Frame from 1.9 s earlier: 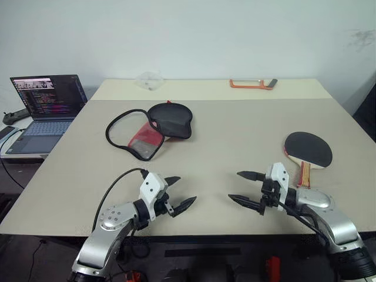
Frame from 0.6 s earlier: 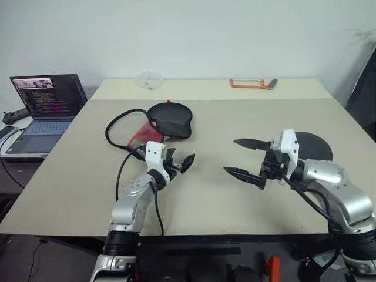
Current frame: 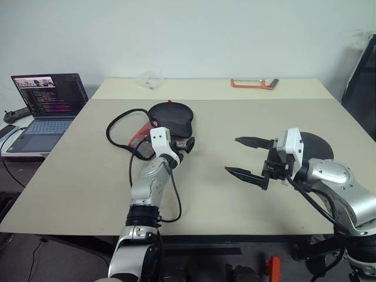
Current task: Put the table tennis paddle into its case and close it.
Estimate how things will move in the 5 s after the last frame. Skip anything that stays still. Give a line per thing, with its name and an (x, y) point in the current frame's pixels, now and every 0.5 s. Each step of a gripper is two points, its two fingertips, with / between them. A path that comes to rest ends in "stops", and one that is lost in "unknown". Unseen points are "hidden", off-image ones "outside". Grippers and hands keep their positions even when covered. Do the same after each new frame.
table tennis paddle: (308, 154) (308, 154) (308, 154) (308, 154) (308, 154) (308, 154) (307, 153) (299, 152) (303, 153) (302, 152) (297, 150)
black and red paddle case: (151, 128) (151, 128) (163, 131) (176, 133) (194, 137) (192, 137) (188, 138) (180, 140) (184, 141) (182, 141) (178, 143)
blue plush keychain: hidden hidden hidden (170, 130) (180, 131) (180, 133) (177, 134) (170, 138) (174, 137) (172, 137) (167, 138)
left gripper: (176, 141)/(193, 137) (183, 137)/(190, 134) (193, 145)/(198, 144) (202, 154)/(206, 153) (218, 158)/(222, 158) (220, 159)/(224, 159) (219, 162)/(233, 167) (191, 176)/(203, 194) (173, 152)/(186, 170) (158, 132)/(170, 149) (156, 133)/(165, 151)
right gripper: (235, 139)/(224, 167) (238, 137)/(227, 164) (241, 136)/(229, 163) (245, 136)/(232, 163) (247, 136)/(234, 164) (252, 146)/(242, 174) (255, 151)/(246, 179) (254, 146)/(245, 175) (243, 134)/(229, 153) (235, 138)/(219, 151) (223, 141)/(211, 152)

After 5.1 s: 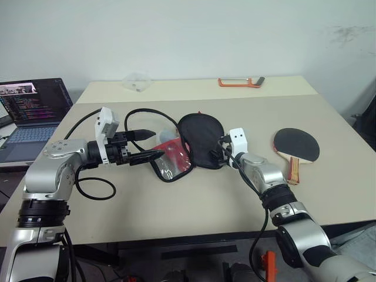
table tennis paddle: (295, 150) (293, 148) (293, 148) (293, 148) (294, 149) (295, 149) (295, 149) (292, 148) (284, 141) (271, 120) (239, 133)
black and red paddle case: (177, 143) (171, 143) (195, 145) (214, 147) stops
blue plush keychain: (166, 139) (162, 139) (168, 140) (173, 140) stops
left gripper: (156, 133)/(164, 152) (155, 135)/(164, 153) (168, 134)/(176, 153) (180, 133)/(186, 154) (191, 135)/(197, 158) (201, 138)/(207, 162) (204, 138)/(210, 163) (203, 139)/(209, 163) (200, 139)/(206, 163) (188, 139)/(195, 162) (177, 136)/(186, 157)
right gripper: (220, 142)/(210, 152) (209, 147)/(207, 151) (232, 151)/(230, 154) (250, 153)/(248, 156) (272, 151)/(265, 159) (293, 149)/(282, 162) (294, 149)/(282, 164) (289, 152)/(281, 164) (286, 155)/(283, 159) (273, 141)/(268, 144) (241, 149)/(237, 153)

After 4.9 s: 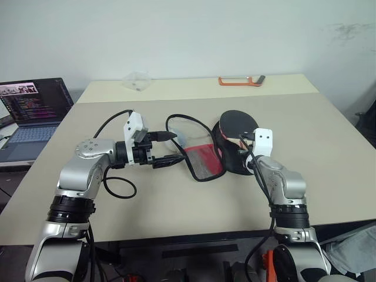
table tennis paddle: (239, 132) (236, 136) (236, 139) (237, 140) (240, 140) (243, 140) (244, 140) (243, 140) (241, 140) (239, 140) (231, 141)
black and red paddle case: (214, 146) (213, 147) (213, 147) (214, 147) (217, 147) (223, 146) (244, 142) (243, 144) (241, 145) (239, 145) (231, 146)
blue plush keychain: (175, 140) (174, 140) (174, 140) (174, 140) (177, 140) (183, 139) hidden hidden (182, 143) (180, 143) (177, 143)
left gripper: (177, 136)/(186, 157) (177, 135)/(186, 157) (177, 135)/(186, 157) (167, 140)/(177, 161) (164, 155)/(169, 166) (193, 150)/(193, 152) (246, 136)/(246, 138) (222, 132)/(223, 134) (199, 127)/(200, 130) (193, 129)/(193, 131) (186, 140)/(186, 142)
right gripper: (242, 148)/(238, 152) (239, 152)/(235, 156) (239, 152)/(234, 157) (241, 141)/(227, 153) (259, 152)/(246, 173) (270, 148)/(258, 172) (311, 129)/(293, 150) (294, 133)/(276, 151) (277, 137)/(258, 152) (269, 136)/(252, 151) (254, 141)/(241, 152)

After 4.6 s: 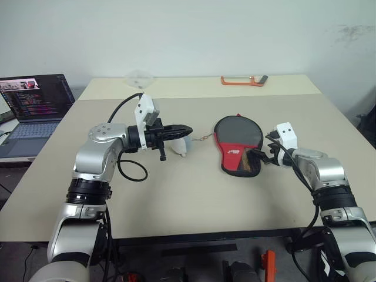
table tennis paddle: (239, 140) (229, 141) (219, 143) (204, 149) (199, 175) (204, 180) (206, 180) (207, 180) (207, 180) stops
black and red paddle case: (239, 145) (229, 146) (219, 147) (203, 153) (199, 181) (204, 187) stops
blue plush keychain: (180, 143) (176, 143) (172, 143) (169, 144) (163, 150) (166, 150) stops
left gripper: (192, 129)/(193, 131) (184, 142)/(185, 145) (177, 156)/(177, 158) (170, 169)/(170, 172) (170, 177)/(170, 180) (173, 183)/(173, 185) (177, 183)/(177, 185) (179, 182)/(179, 184) (171, 158)/(176, 165) (154, 138)/(166, 151) (140, 143)/(155, 151)
right gripper: (267, 136)/(251, 151) (250, 142)/(238, 153) (233, 148)/(226, 154) (213, 158)/(210, 160) (206, 189)/(204, 192) (214, 196)/(212, 199) (226, 190)/(219, 197) (238, 184)/(225, 195) (218, 169)/(204, 182) (207, 162)/(192, 175) (207, 165)/(191, 177)

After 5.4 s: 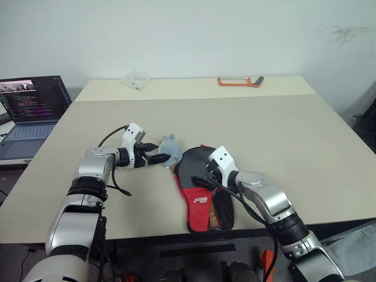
blue plush keychain: (170, 152) (170, 152) (169, 151) (169, 147) (180, 133) (222, 134) (252, 143) (254, 156) (243, 142) (248, 143) (249, 143)
left gripper: (159, 146)/(171, 156) (163, 152)/(170, 158) (164, 153)/(168, 156) (164, 148)/(167, 150) (176, 134)/(179, 136) (218, 134)/(220, 137) (248, 142)/(249, 146) (251, 153)/(252, 158) (243, 133)/(246, 157) (196, 103)/(210, 121) (200, 145)/(210, 161)
right gripper: (206, 166)/(191, 178) (205, 164)/(191, 176) (201, 168)/(187, 181) (201, 171)/(188, 186) (199, 173)/(186, 188) (199, 175)/(186, 190) (198, 177)/(186, 192) (194, 178)/(183, 193) (190, 176)/(177, 191) (201, 175)/(188, 190) (249, 151)/(235, 166)

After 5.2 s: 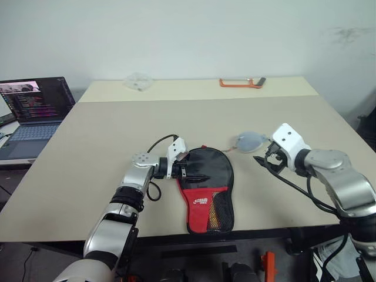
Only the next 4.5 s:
table tennis paddle: (204, 180) (204, 180) (204, 180) (205, 181) (210, 182) (214, 183) (219, 184) (221, 185) (217, 184) (216, 184)
black and red paddle case: (206, 189) (206, 189) (206, 189) (206, 189) (211, 190) (215, 191) (219, 192) (222, 194) (217, 193) (216, 193)
blue plush keychain: (250, 142) (249, 141) (247, 140) (249, 147) (260, 185) (271, 223) (271, 255) (261, 275) (247, 262) (229, 266)
left gripper: (201, 162)/(210, 177) (208, 162)/(216, 180) (211, 163)/(218, 183) (215, 164)/(221, 185) (219, 166)/(224, 186) (222, 167)/(226, 188) (229, 169)/(233, 189) (236, 170)/(241, 191) (229, 167)/(234, 189) (198, 155)/(206, 174)
right gripper: (268, 141)/(253, 157) (257, 139)/(247, 151) (249, 140)/(244, 146) (248, 148)/(245, 152) (263, 187)/(260, 191) (278, 225)/(275, 230) (282, 255)/(278, 261) (273, 270)/(270, 277) (262, 207)/(257, 241) (258, 161)/(247, 182)

